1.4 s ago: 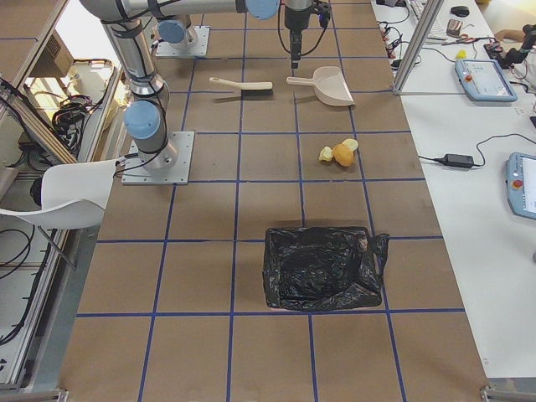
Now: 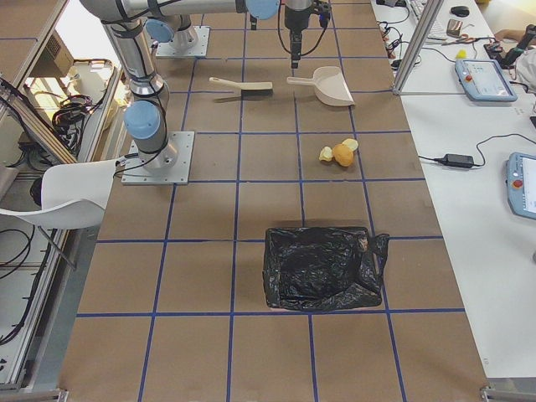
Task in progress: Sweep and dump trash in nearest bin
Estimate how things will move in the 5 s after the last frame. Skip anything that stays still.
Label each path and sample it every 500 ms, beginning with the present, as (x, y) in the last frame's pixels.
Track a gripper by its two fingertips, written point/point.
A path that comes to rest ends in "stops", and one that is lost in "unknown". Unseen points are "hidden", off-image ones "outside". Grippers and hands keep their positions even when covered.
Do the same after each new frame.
robot's left gripper: (256, 19)/(255, 30) (251, 46)/(251, 58) (248, 64)/(247, 76) (244, 73)/(242, 86) (239, 76)/(236, 89) (235, 78)/(232, 91) (232, 78)/(229, 91) (230, 77)/(227, 90) (229, 75)/(226, 88) stops

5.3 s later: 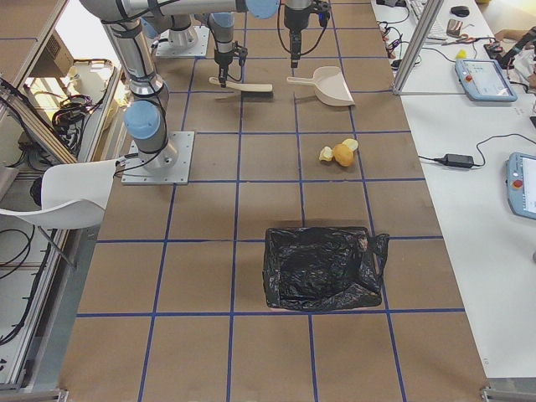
cream hand brush with black bristles: (246, 88) (247, 78) (247, 67) (247, 57) hidden (274, 23) (276, 26) (278, 24) stops
robot's left gripper: (226, 82)/(225, 87) (226, 82)/(226, 84) (223, 70)/(223, 73) (222, 55)/(221, 57) (246, 37)/(246, 40) (257, 27)/(257, 29) (258, 25)/(257, 28) (258, 23)/(258, 25) (261, 16)/(260, 19) stops
robot's right gripper: (293, 52)/(294, 67) (293, 52)/(294, 67) (298, 52)/(299, 69) (308, 59)/(311, 76) (306, 64)/(310, 80) (300, 67)/(305, 82) (296, 72)/(301, 86) (297, 75)/(302, 88) (298, 77)/(302, 89) (299, 81)/(301, 87) (301, 79)/(303, 84)

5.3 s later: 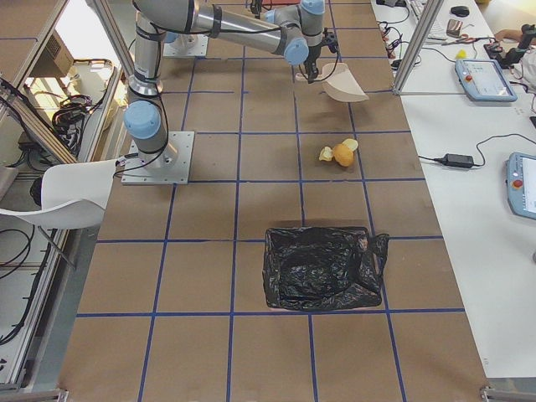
cream hand brush with black bristles: (279, 23) (280, 23) (282, 26) (296, 42) (312, 62) (317, 82) (321, 102) (326, 122) stops
beige dustpan: (339, 82) (351, 98) (359, 131) (349, 161) (337, 188) (340, 186) (343, 185) (346, 184) stops
robot's left gripper: (260, 16)/(259, 19) (260, 18)/(259, 20) (259, 21)/(259, 24) (272, 35)/(271, 37) (289, 58)/(289, 61) (305, 76)/(305, 79) (310, 100)/(310, 103) (303, 118)/(303, 121) (300, 125)/(300, 128) (302, 127)/(302, 130) (303, 119)/(303, 122)
robot's right gripper: (308, 78)/(310, 83) (320, 93)/(324, 99) (330, 131)/(337, 136) (342, 175)/(351, 179) (340, 212)/(350, 214) (348, 216)/(357, 216) (349, 216)/(358, 217) (346, 214)/(354, 215) (344, 213)/(353, 213) stops

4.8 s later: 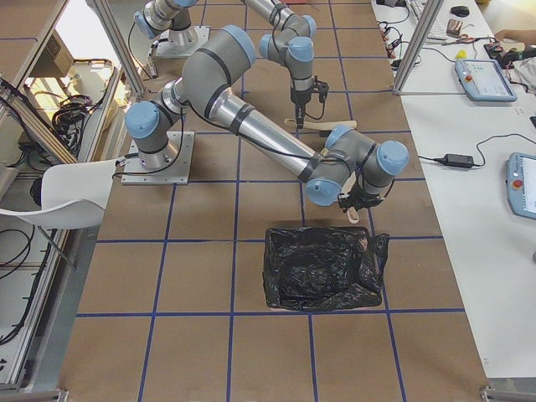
cream hand brush with black bristles: (326, 126) (329, 123) (330, 124) (331, 125) (331, 127) (327, 131) (321, 134) (315, 137) (317, 136) (328, 128) (337, 124)
robot's left gripper: (302, 124)/(302, 127) (305, 119)/(304, 122) (309, 120)/(308, 123) (310, 120)/(309, 123) (309, 123)/(308, 126) (306, 125)/(305, 129) (296, 132)/(296, 135) (291, 135)/(290, 138) (285, 137)/(284, 140) (300, 126)/(298, 129) (316, 118)/(316, 121)

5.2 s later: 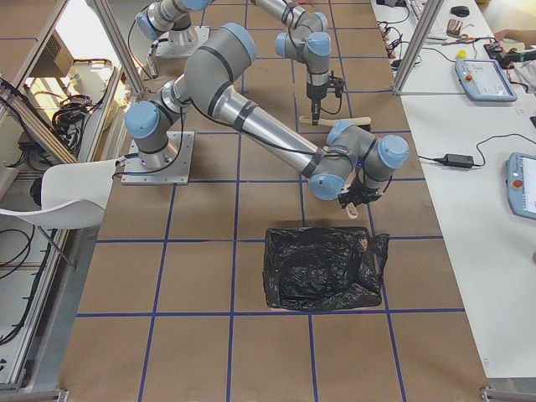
cream hand brush with black bristles: (340, 122) (333, 129) (326, 136) (321, 139) (318, 137) (315, 136) (315, 125) (319, 100) (305, 85) (278, 76) (261, 74)
beige dustpan: (347, 178) (347, 175) (347, 173) (347, 171) (347, 168) (347, 166) (345, 166) (341, 167) (349, 149) (336, 193) (325, 229)
pale yellow food chunk: hidden hidden hidden hidden hidden hidden hidden hidden (338, 127) (319, 180) (303, 219)
golden bread piece: hidden hidden hidden hidden hidden hidden hidden (359, 147) (369, 134) (351, 200) (339, 245)
robot's left gripper: (317, 120)/(317, 123) (314, 125)/(315, 128) (306, 132)/(306, 135) (295, 139)/(295, 142) (292, 140)/(292, 143) (291, 140)/(291, 143) (286, 128)/(285, 131) (293, 96)/(293, 99) (282, 79)/(282, 82) (254, 71)/(254, 74) (236, 70)/(236, 73)
robot's right gripper: (343, 206)/(352, 206) (344, 202)/(353, 202) (344, 202)/(352, 202) (345, 202)/(353, 202) (345, 199)/(353, 199) (344, 195)/(352, 195) (344, 194)/(352, 194) (339, 197)/(348, 198) (336, 185)/(345, 187) (308, 227)/(317, 232) (267, 291)/(276, 300)

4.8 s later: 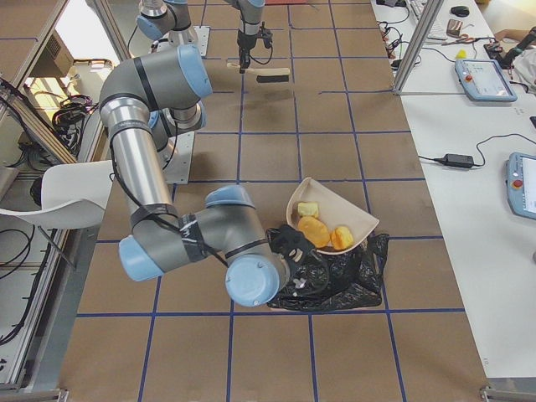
cream hand brush with black bristles: (264, 73) (259, 76) (254, 78) (249, 81) (249, 82) (249, 83) (249, 83) (250, 83) (251, 83) hidden hidden
beige dustpan: (328, 219) (322, 239) (315, 259) (309, 278) (311, 278) (314, 277) (317, 275) (320, 274) (323, 267) (329, 234) (335, 201)
orange oval food item: (313, 231) hidden hidden hidden hidden hidden (302, 260) stops
pale yellow food chunk: (308, 209) (299, 228) (289, 247) (280, 266) (282, 266) (285, 265) (287, 262) (287, 256) stops
golden bread piece: (341, 238) (336, 252) (332, 266) (328, 280) hidden hidden hidden hidden hidden hidden (327, 249)
robot's left gripper: (242, 69)/(243, 72) (232, 70)/(232, 73) (228, 71)/(227, 74) (228, 74)/(228, 77) (227, 76)/(227, 79) stops
robot's right gripper: (285, 261)/(294, 269) (266, 307)/(276, 316) (275, 322)/(286, 328) (282, 318)/(294, 323) (285, 310)/(298, 316) (294, 307)/(307, 312) (312, 291)/(326, 296) (311, 289)/(325, 294) (315, 286)/(329, 290) (317, 258)/(331, 262) (317, 214)/(329, 219)

